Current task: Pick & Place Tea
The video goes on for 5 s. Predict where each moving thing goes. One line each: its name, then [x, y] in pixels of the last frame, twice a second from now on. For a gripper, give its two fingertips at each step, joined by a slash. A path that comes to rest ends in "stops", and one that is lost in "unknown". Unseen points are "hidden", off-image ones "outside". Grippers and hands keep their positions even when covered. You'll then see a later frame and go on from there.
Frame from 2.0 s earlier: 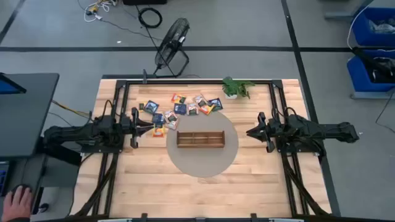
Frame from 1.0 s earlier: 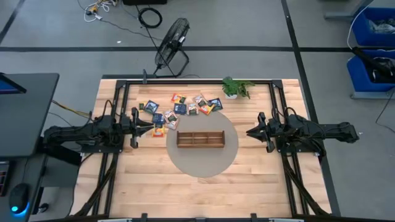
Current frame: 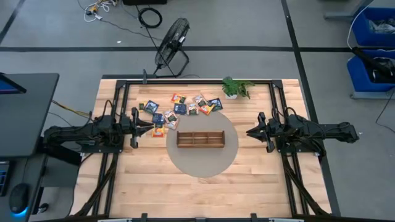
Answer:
robot's left gripper: [154, 125]/[154, 127] [154, 121]/[154, 123] [133, 100]/[134, 102] [134, 91]/[134, 92] [150, 86]/[151, 87] [155, 86]/[156, 86] [155, 85]/[156, 86] [152, 80]/[153, 81] [154, 78]/[154, 79] [141, 87]/[142, 88] [140, 96]/[150, 98]
robot's right gripper: [247, 135]/[246, 133] [247, 135]/[246, 133] [256, 105]/[256, 103] [262, 97]/[262, 96] [275, 88]/[275, 87] [282, 81]/[282, 81] [283, 80]/[283, 79] [267, 75]/[267, 74] [242, 83]/[242, 82] [228, 90]/[229, 89] [221, 98]/[222, 95]

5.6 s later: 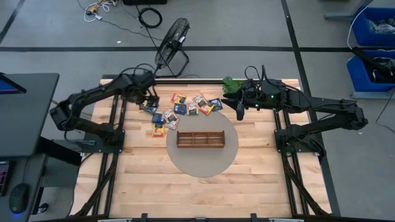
robot's left gripper: [139, 102]/[150, 105] [140, 107]/[151, 108] [142, 106]/[152, 106] [143, 105]/[153, 105] [145, 107]/[155, 108] [145, 108]/[155, 108] [143, 106]/[153, 106] [143, 105]/[153, 106] [147, 106]/[157, 108] stops
robot's right gripper: [221, 100]/[223, 96] [214, 106]/[217, 101] stops

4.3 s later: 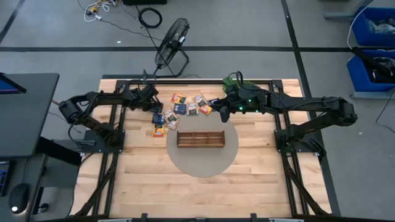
dark blue tea packet: [156, 107] [156, 107] [156, 108] [158, 106] [163, 103] [167, 100] [168, 95] [168, 92] [169, 93] stops
robot's left gripper: [147, 106]/[156, 108] [148, 106]/[154, 108] [150, 107]/[152, 107] [156, 106]/[156, 106] [166, 101]/[166, 101] [170, 105]/[170, 105] [171, 96]/[171, 96] [171, 90]/[171, 90] [173, 93]/[173, 93] stops
robot's right gripper: [211, 106]/[213, 103] [212, 106]/[215, 103] [212, 105]/[215, 102] [212, 105]/[215, 102] [207, 99]/[210, 96] [199, 92]/[202, 91] [198, 96]/[199, 95] [196, 110]/[196, 108] [187, 113]/[189, 109] [181, 101]/[185, 98] [178, 102]/[181, 100]

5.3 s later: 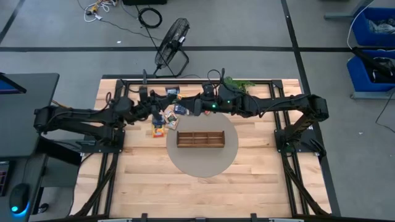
dark blue tea packet: [173, 94] [174, 94] [176, 94] [176, 95] [176, 95] [178, 98] [189, 105] [195, 114] [202, 123] [206, 128] [205, 128]
robot's left gripper: [177, 96]/[177, 96] [179, 95]/[179, 95] [179, 95]/[179, 96] [179, 96]/[179, 96] [179, 97]/[180, 97] [179, 96]/[181, 100] [177, 96]/[180, 102] [180, 110]/[182, 115] [181, 110]/[183, 118] [202, 111]/[203, 121] [205, 120]/[205, 129]
robot's right gripper: [178, 102]/[182, 99] [179, 104]/[182, 101] [179, 103]/[182, 102] [181, 102]/[181, 102] [181, 103]/[181, 103] [181, 107]/[181, 107] [201, 114]/[201, 114] [218, 128]/[218, 128] [216, 129]/[216, 129] stops

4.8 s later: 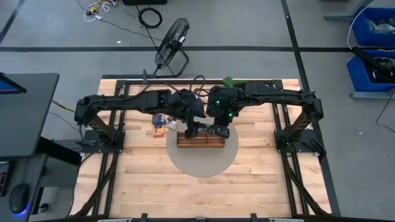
dark blue tea packet: [206, 128] [205, 128] [203, 121] [201, 113] [197, 108] [196, 103] [196, 102] [197, 101] [197, 101] [210, 103] [216, 127]
robot's left gripper: [205, 118]/[205, 127] [205, 120]/[205, 127] [204, 123]/[204, 124] [197, 115]/[197, 115] [194, 107]/[194, 107] [193, 102]/[193, 102] [193, 99]/[193, 99] [193, 99]/[193, 99] [193, 99]/[193, 99] [194, 102]/[195, 106] [182, 103]/[184, 107]
robot's right gripper: [213, 128]/[213, 128] [212, 128]/[212, 128] [218, 134]/[219, 130] [222, 111]/[224, 104] [206, 102]/[208, 95] [201, 107]/[202, 100] [202, 107]/[203, 101] [204, 104]/[205, 99] [205, 102]/[205, 102] [217, 102]/[217, 102] [223, 128]/[223, 128]

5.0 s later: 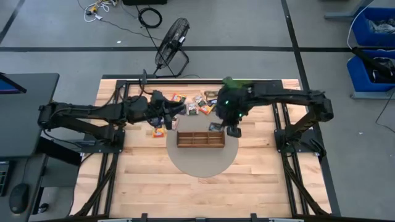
robot's left gripper: [182, 103]/[184, 107] [177, 99]/[179, 102] [177, 98]/[179, 102] [177, 98]/[179, 102] [177, 98]/[179, 102] [169, 103]/[172, 105] [157, 101]/[162, 104] [149, 109]/[158, 112] [152, 116]/[161, 119] [157, 117]/[163, 119] [161, 117]/[161, 117]
robot's right gripper: [223, 128]/[223, 128] [221, 132]/[221, 132] [222, 131]/[222, 131] [221, 134]/[221, 134] [221, 134]/[221, 130] [216, 122]/[217, 116] [219, 117]/[221, 113] [212, 119]/[214, 115] stops

